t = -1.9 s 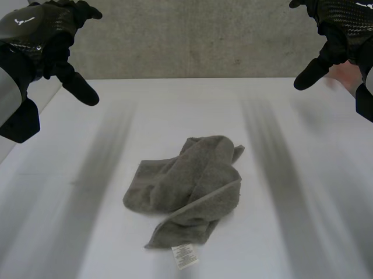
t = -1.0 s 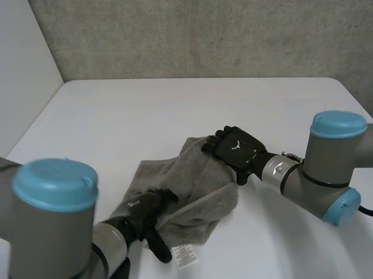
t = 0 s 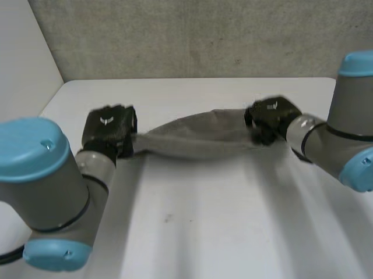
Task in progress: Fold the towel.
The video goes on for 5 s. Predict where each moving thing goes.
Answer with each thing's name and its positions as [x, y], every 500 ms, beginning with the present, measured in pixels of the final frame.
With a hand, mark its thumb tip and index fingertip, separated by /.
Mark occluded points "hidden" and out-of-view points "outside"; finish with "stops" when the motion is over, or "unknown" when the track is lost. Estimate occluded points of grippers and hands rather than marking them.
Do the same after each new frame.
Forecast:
gray towel: [199, 134] [202, 146] [173, 139] [168, 140] [164, 138] [169, 134] [166, 146] [166, 150] [167, 151] [169, 152] [171, 152]
left robot hand: [131, 142]/[135, 131] [118, 121]/[124, 111] [82, 96]/[89, 87] [73, 94]/[79, 85] [63, 95]/[69, 87] [71, 107]/[76, 99] [66, 114]/[72, 107] [68, 119]/[73, 112] [71, 123]/[76, 116] [72, 126]/[78, 119] [74, 128]/[79, 121]
right robot hand: [255, 139]/[248, 124] [265, 185]/[243, 138] [240, 190]/[228, 170] [242, 193]/[231, 170] [254, 169]/[248, 156] [292, 92]/[284, 83] [284, 159]/[267, 131] [280, 178]/[260, 151] [274, 165]/[260, 145] [267, 149]/[260, 139] [263, 147]/[256, 137]

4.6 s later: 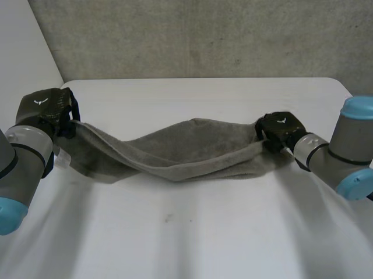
gray towel: [170, 152] [171, 152] [171, 152] [172, 149] [180, 135] [192, 136] [193, 160] [195, 152] [194, 113] [185, 109] [200, 163]
left robot hand: [72, 126]/[78, 120] [74, 128]/[80, 122] [75, 130]/[81, 123] [77, 127]/[83, 120] [83, 110]/[88, 102] [94, 128]/[100, 120] [99, 169]/[105, 160] [98, 138]/[104, 130] [89, 63]/[94, 54] [89, 116]/[94, 106] [82, 181]/[89, 174]
right robot hand: [266, 146]/[259, 138] [263, 147]/[255, 137] [259, 149]/[251, 136] [259, 136]/[250, 124] [269, 109]/[262, 101] [286, 140]/[277, 132] [289, 181]/[280, 173] [283, 141]/[276, 133] [292, 55]/[287, 45] [276, 123]/[268, 117] [322, 181]/[312, 176]

